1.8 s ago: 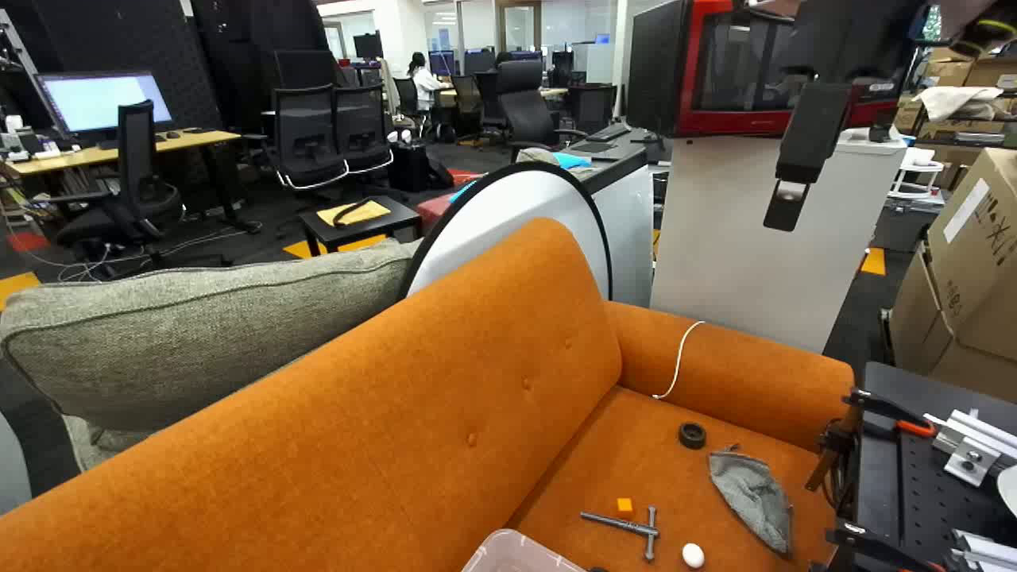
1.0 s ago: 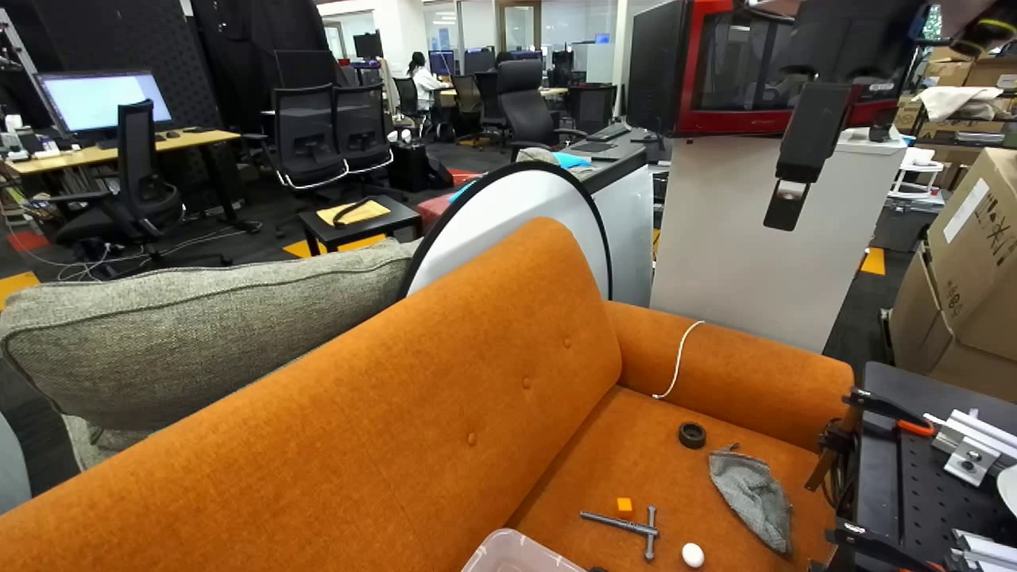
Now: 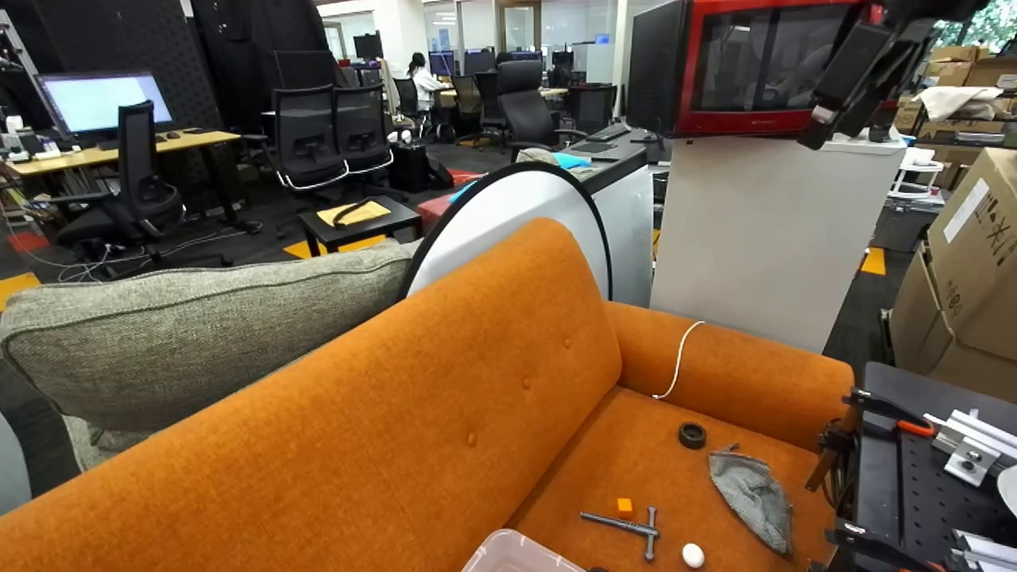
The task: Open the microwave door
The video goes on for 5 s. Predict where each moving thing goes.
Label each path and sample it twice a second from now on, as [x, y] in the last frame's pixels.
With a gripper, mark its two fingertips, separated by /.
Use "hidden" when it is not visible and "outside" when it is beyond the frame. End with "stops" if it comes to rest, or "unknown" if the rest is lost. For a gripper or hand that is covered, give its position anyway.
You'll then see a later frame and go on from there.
black robot gripper: [807, 146]/[849, 133] [802, 144]/[850, 132] [807, 126]/[858, 119] [817, 99]/[870, 100] [826, 73]/[882, 81] [843, 39]/[889, 45] [879, 19]/[907, 29] [883, 16]/[906, 26] [875, 17]/[899, 24] [861, 16]/[887, 23] [854, 16]/[882, 22]

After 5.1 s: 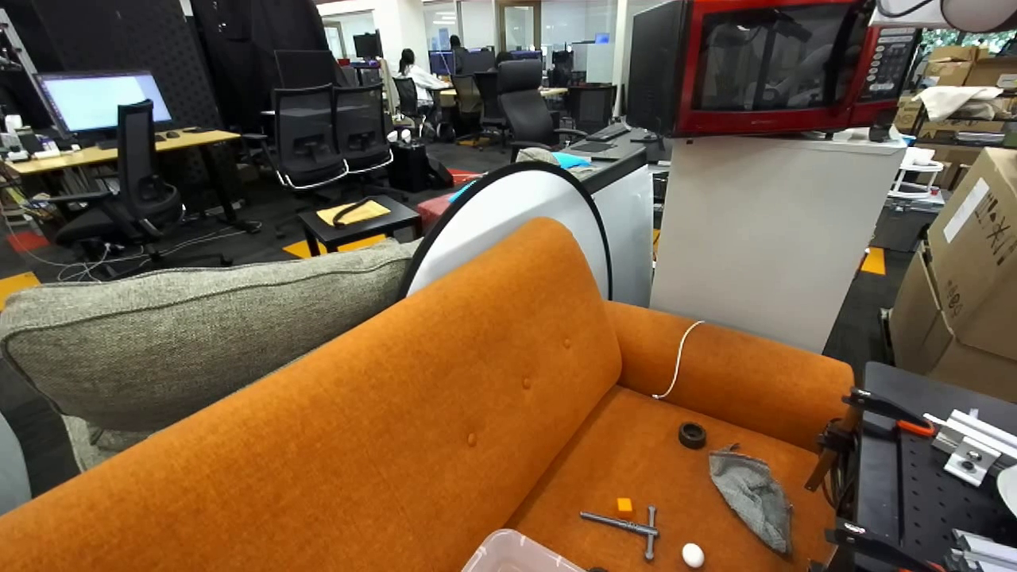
black robot gripper: [853, 16]/[882, 22] [858, 19]/[887, 24] [858, 22]/[885, 27] [862, 22]/[888, 27] [862, 25]/[888, 29] [840, 43]/[871, 46] [834, 42]/[867, 46] [843, 27]/[876, 32] [855, 26]/[878, 29] stops

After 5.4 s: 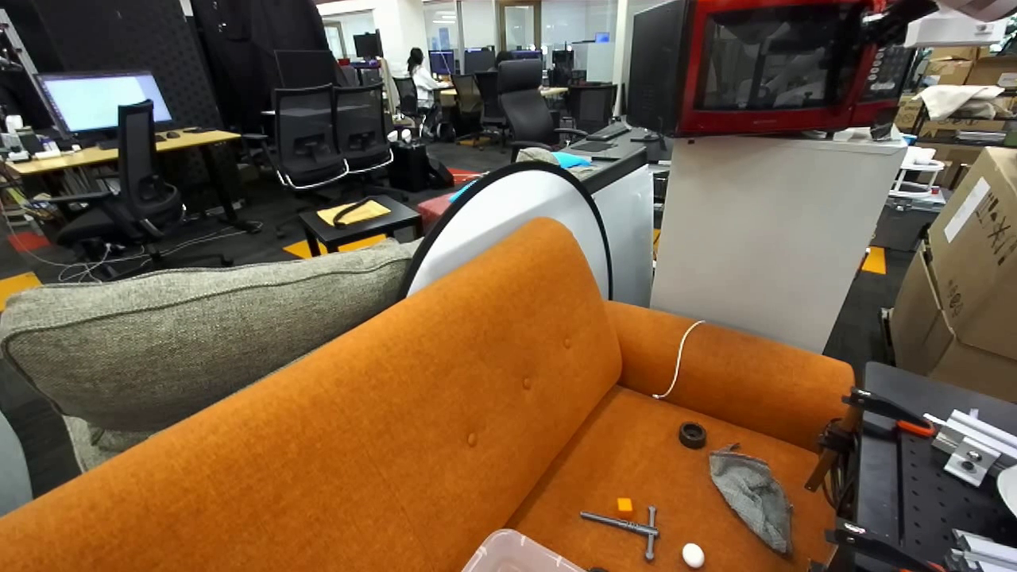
red microwave door: [780, 62] [798, 62] [817, 63] [834, 64] [839, 64] stops
red and black microwave: [771, 65] [778, 66] [785, 66] [790, 67] stops
black robot gripper: [861, 29]/[874, 30] [885, 29]/[898, 31] [911, 30]/[925, 31] [933, 30]/[948, 32] [939, 29]/[963, 31] [946, 28]/[977, 31] [956, 25]/[995, 27] [972, 11]/[1011, 14] outside outside outside

